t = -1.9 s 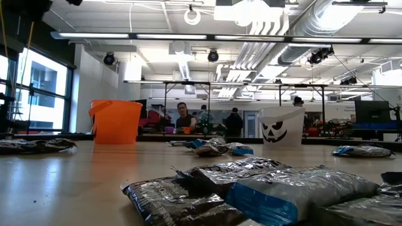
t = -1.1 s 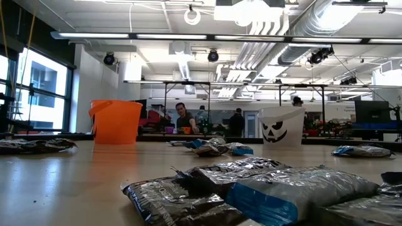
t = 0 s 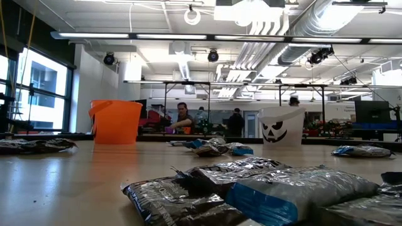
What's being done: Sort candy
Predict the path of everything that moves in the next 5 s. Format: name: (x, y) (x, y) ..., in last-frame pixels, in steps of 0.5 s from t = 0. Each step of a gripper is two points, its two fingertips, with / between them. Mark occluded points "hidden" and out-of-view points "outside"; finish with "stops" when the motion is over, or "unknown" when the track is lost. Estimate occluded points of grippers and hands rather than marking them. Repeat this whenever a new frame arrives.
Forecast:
robot's left gripper: outside outside outside outside (70, 53)/(70, 52) outside outside outside outside outside outside

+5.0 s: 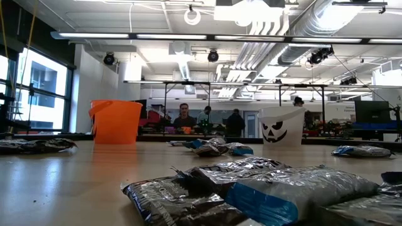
pink wrapped candy: hidden hidden hidden hidden hidden hidden (285, 9) (285, 43) (277, 66) (276, 80) hidden
robot's left gripper: outside outside outside outside outside outside outside outside outside outside (98, 31)/(103, 19)
robot's right gripper: outside outside outside outside outside outside (279, 10)/(279, 10) (282, 37)/(282, 37) (273, 67)/(273, 67) (278, 69)/(283, 70) (265, 44)/(269, 49)

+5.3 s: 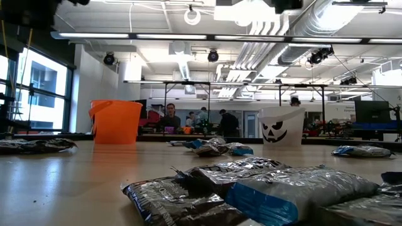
green wrapped candy: hidden hidden hidden hidden hidden hidden (3, 116) (55, 58) hidden hidden hidden
robot's left gripper: (46, 20)/(53, 0) outside outside outside outside outside outside (52, 61)/(52, 61) outside outside outside
robot's right gripper: (275, 4)/(278, 14) outside outside outside outside outside outside outside outside outside outside

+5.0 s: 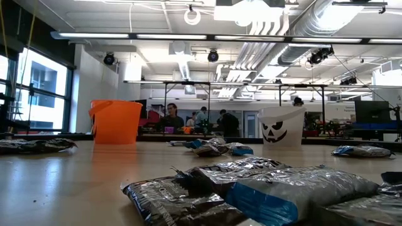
green wrapped candy: hidden hidden hidden hidden hidden (283, 3) (288, 18) (285, 46) (281, 63) hidden hidden
robot's left gripper: outside outside outside outside outside outside outside outside outside outside (130, 3)/outside
robot's right gripper: outside outside outside outside outside outside (283, 16)/(283, 16) (274, 43)/(274, 43) (274, 63)/(274, 63) (276, 62)/(282, 63) (266, 33)/(270, 41)

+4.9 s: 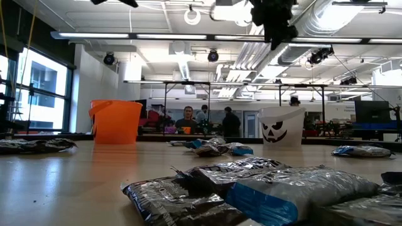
robot's left gripper: (136, 6)/outside outside outside outside outside outside outside outside outside outside (126, 33)/(126, 33)
robot's right gripper: (267, 43)/(272, 49) outside outside outside outside outside outside outside outside outside outside

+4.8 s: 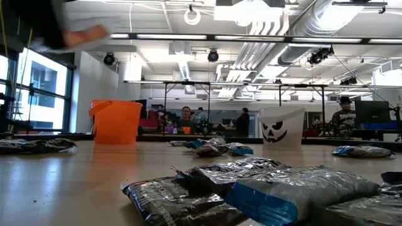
pink wrapped candy: (79, 37) hidden hidden hidden hidden hidden hidden hidden hidden hidden (276, 39)
robot's left gripper: (68, 47)/(67, 47) outside outside outside outside outside outside outside outside outside outside
robot's right gripper: outside outside outside outside outside outside outside outside outside outside (276, 51)/(276, 51)

